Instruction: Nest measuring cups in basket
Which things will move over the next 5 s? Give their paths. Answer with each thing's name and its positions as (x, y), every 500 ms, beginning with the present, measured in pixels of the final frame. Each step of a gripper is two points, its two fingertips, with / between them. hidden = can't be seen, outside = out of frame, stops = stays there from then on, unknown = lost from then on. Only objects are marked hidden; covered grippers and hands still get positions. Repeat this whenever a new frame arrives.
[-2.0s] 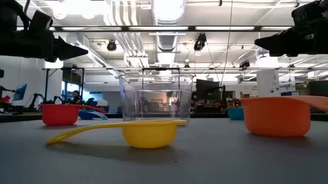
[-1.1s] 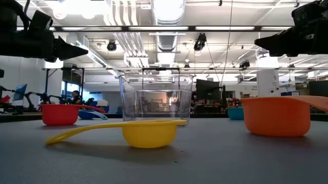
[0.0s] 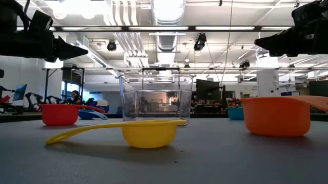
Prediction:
robot's left gripper: (88, 53)/(88, 53) (89, 51)/(89, 51) (83, 22)/(83, 22) (75, 2)/(75, 2) outside outside outside (183, 8)/(183, 8) (208, 28)/(208, 28) (231, 33)/(231, 33) (243, 39)/(243, 39)
robot's right gripper: (260, 45)/(260, 45) (260, 44)/(260, 44) (261, 20)/(261, 20) outside outside outside outside outside stops

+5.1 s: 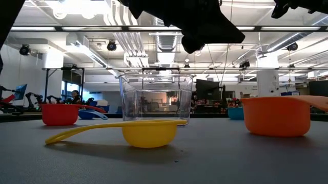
orange measuring cup: (280, 115) (280, 115) (280, 115) (280, 115) (280, 115) (280, 115) (280, 115) (281, 115) (272, 114) (266, 101) (265, 82)
robot's left gripper: (243, 39)/(243, 39) (251, 47)/(251, 47) (251, 59)/(256, 52) (254, 71)/(265, 61) (251, 85)/(261, 81) (248, 89)/(257, 87) (248, 96)/(257, 94) (251, 102)/(259, 100) (253, 103)/(255, 102) (256, 101)/(256, 101) (257, 73)/(257, 73)

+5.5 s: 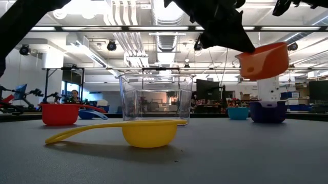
orange measuring cup: (263, 62) (256, 63) (249, 64) (253, 72) (257, 79) (259, 82) (261, 93) (264, 103) (265, 108) stops
robot's left gripper: (252, 50)/(252, 50) (244, 53)/(244, 53) (239, 57)/(239, 57) (243, 62)/(243, 62) (246, 71)/(246, 71) (247, 73)/(247, 73) (247, 72)/(247, 72) (247, 72)/(249, 71) (248, 70)/(251, 69) (245, 49)/(247, 48) (220, 25)/(221, 24)

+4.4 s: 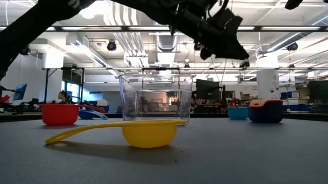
robot's left gripper: (246, 56)/(248, 54) (229, 30)/(231, 28) (178, 23)/(178, 22) (113, 45)/(113, 44) (89, 70)/(89, 69) (92, 88)/(92, 89) (92, 103)/(92, 103) (90, 108)/(90, 108) (85, 112)/(84, 111) (78, 101)/(78, 101) (71, 102)/(70, 102)

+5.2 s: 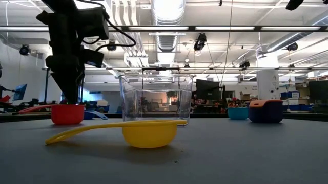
red measuring cup: (64, 113) (64, 113) (68, 110) (90, 82) (135, 44) (181, 43) (204, 39) (226, 46) (244, 58) (252, 70) (255, 79)
robot's left gripper: (75, 104)/(73, 104) (73, 110)/(71, 110) (72, 110)/(72, 110) (87, 76)/(87, 76) (138, 36)/(138, 36) (188, 37)/(188, 37) (205, 32)/(205, 32) (226, 40)/(226, 40) (249, 49)/(249, 49) (255, 62)/(255, 62) (260, 64)/(260, 64)

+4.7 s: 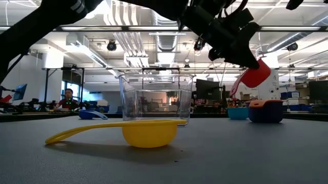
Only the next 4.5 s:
red measuring cup: (254, 75) (256, 82) (259, 90) (261, 97) stops
robot's left gripper: (257, 66)/(257, 66) (259, 65)/(260, 65) (261, 76)/(262, 76) (261, 75)/(263, 75) (245, 67)/(245, 67) (261, 69)/(261, 69) (272, 74)/(272, 74) (273, 86)/(273, 86) (274, 86)/(274, 86) (276, 82)/(276, 82)

